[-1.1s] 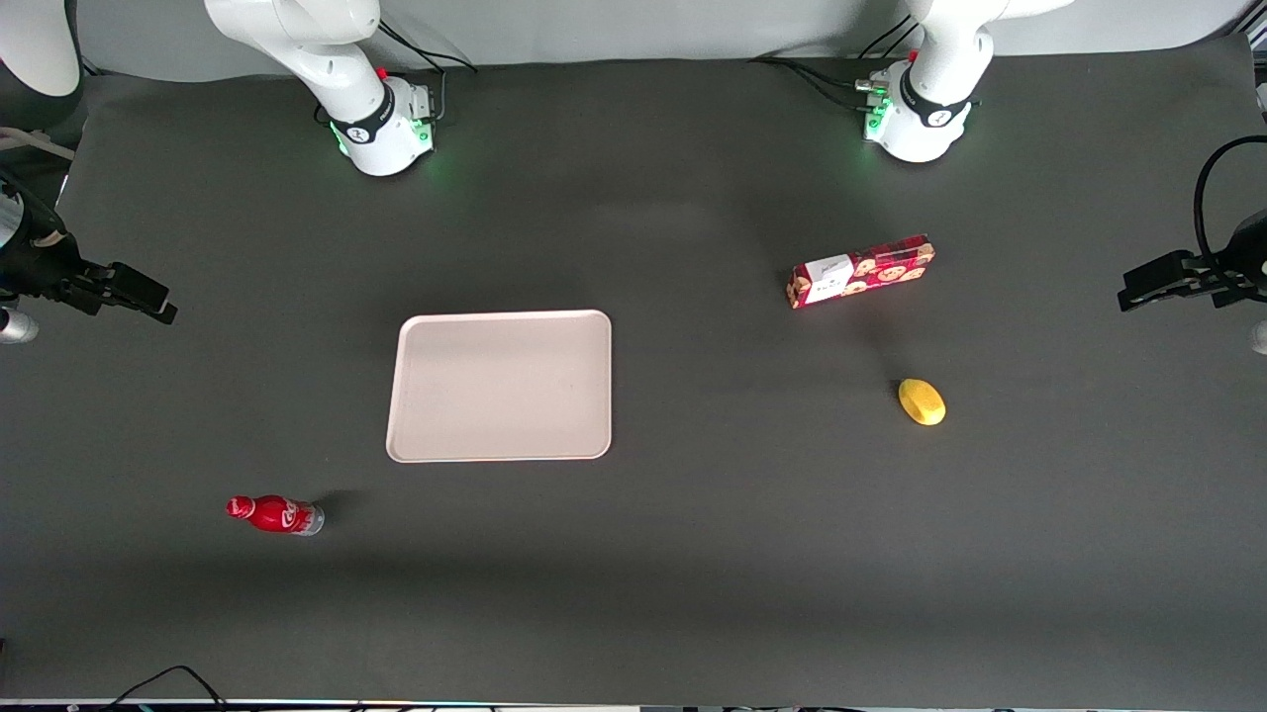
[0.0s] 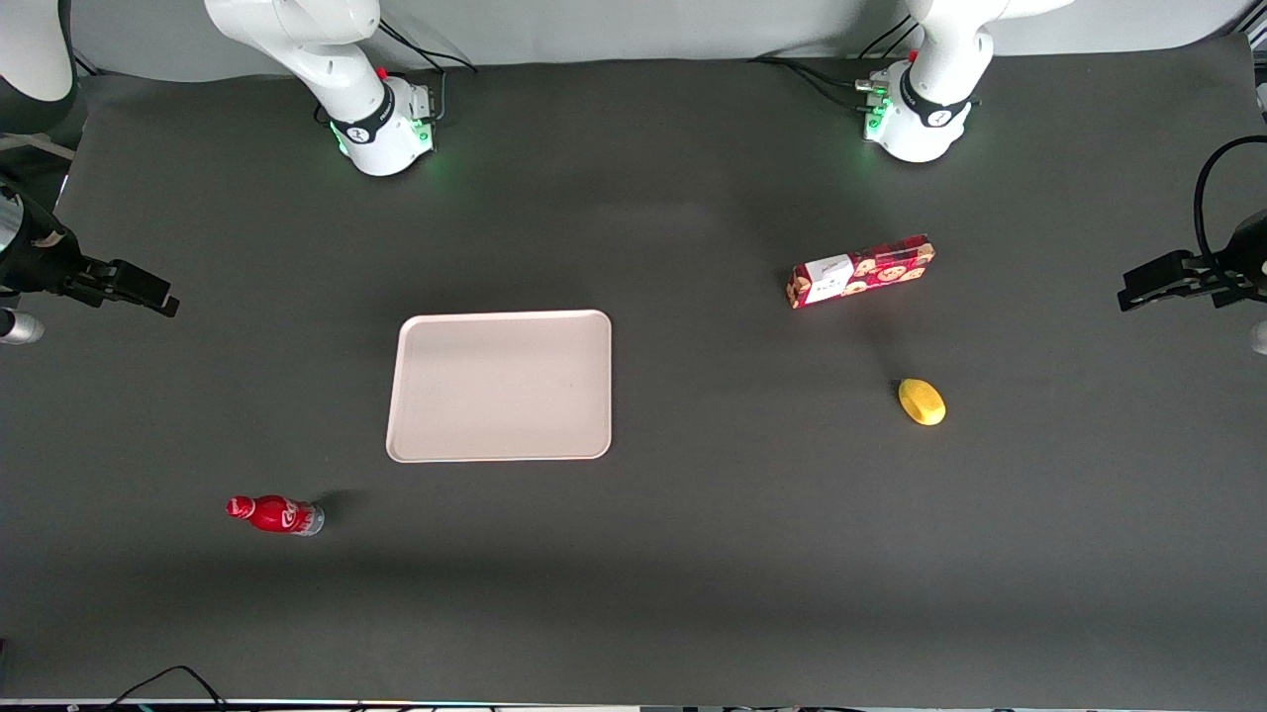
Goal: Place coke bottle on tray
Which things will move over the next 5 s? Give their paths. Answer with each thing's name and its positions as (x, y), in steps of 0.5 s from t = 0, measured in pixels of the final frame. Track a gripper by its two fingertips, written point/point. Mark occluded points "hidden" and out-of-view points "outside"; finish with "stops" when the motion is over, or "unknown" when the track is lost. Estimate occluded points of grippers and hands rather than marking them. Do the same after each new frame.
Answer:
red coke bottle: (279, 514) (279, 514) (279, 514) (279, 514) (279, 514) (279, 514) (279, 514) (279, 516) (237, 471) (275, 418) (324, 365)
gripper: (106, 301)/(173, 310) (91, 344)/(161, 349) (132, 443)/(199, 443) (192, 483)/(251, 480) (208, 509)/(265, 506) (217, 517)/(273, 513) (223, 518)/(272, 514) (240, 519)/(259, 516) (192, 484)/(214, 480) (104, 358)/(131, 351) (232, 350)/(256, 349)

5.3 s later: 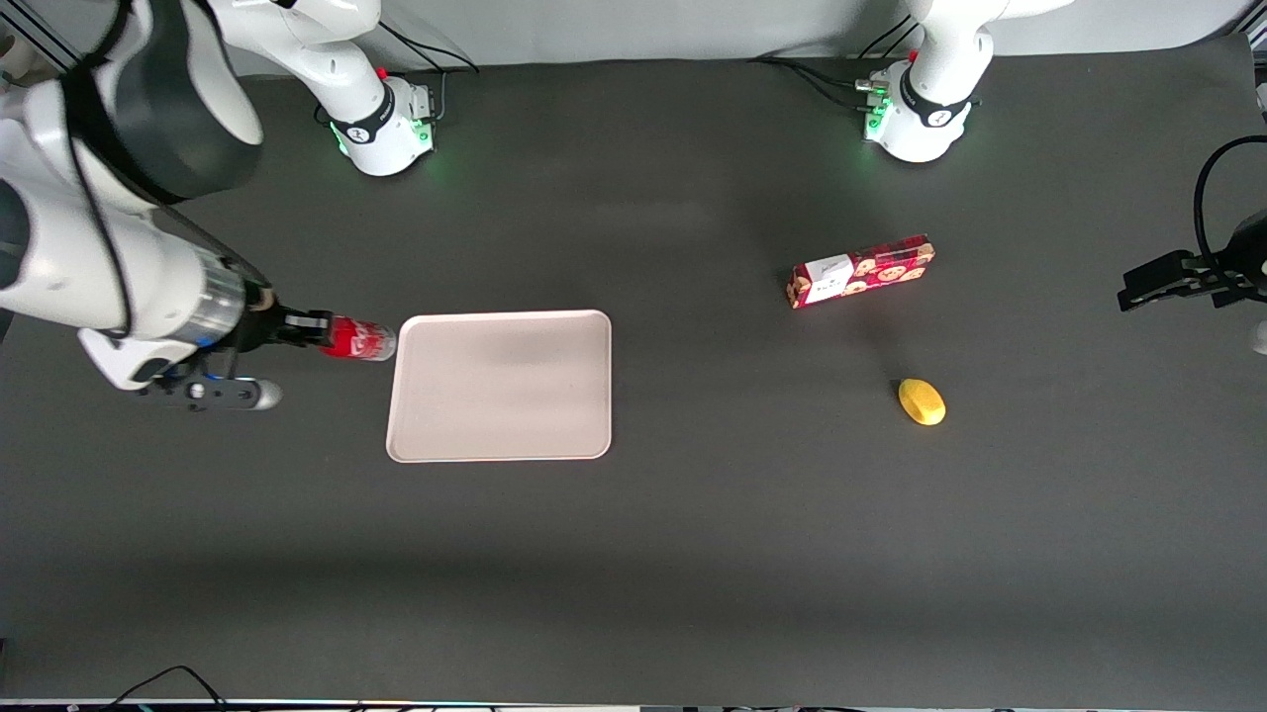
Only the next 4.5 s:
red coke bottle: (350, 336) (372, 352) (394, 368) (412, 382) stops
gripper: (308, 340)/(332, 340) (376, 384)/(397, 385) (388, 380)/(408, 380) (386, 380)/(405, 381) (358, 383)/(414, 385) (277, 354)/(346, 361) (104, 306)/(187, 306) (106, 297)/(179, 304) (88, 303)/(158, 314) (99, 327)/(170, 337)

